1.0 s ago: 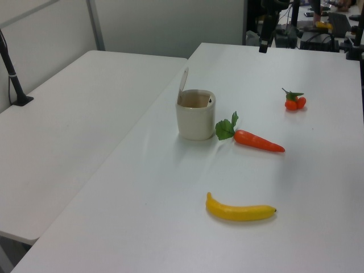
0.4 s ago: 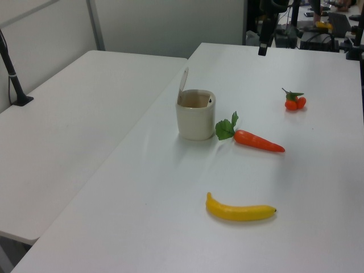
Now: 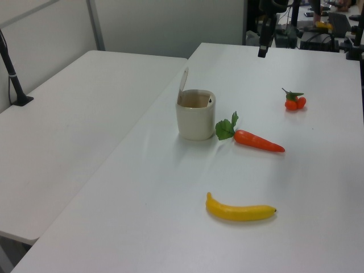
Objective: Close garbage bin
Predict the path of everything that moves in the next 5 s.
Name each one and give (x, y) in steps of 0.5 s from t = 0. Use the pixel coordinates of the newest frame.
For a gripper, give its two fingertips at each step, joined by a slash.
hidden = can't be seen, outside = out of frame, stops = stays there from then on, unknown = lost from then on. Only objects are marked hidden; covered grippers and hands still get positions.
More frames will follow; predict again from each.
gripper: (264, 52)/(261, 57) (259, 56)/(259, 57) (239, 57)/(239, 57) (213, 43)/(213, 43) (186, 46)/(186, 46) (178, 60)/(178, 60) (177, 65)/(177, 65) (183, 72)/(183, 72) (200, 79)/(200, 79) (206, 89)/(206, 89) (209, 95)/(209, 95)

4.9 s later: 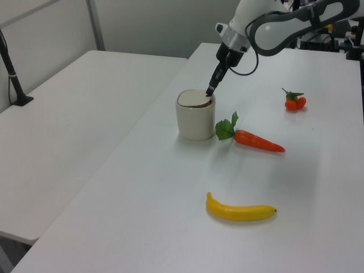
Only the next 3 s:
gripper: (209, 94)/(209, 94) (209, 97)/(209, 97) (206, 98)/(206, 98) (205, 96)/(205, 96) (214, 74)/(213, 75) (269, 43)/(265, 48) (284, 32)/(278, 39)

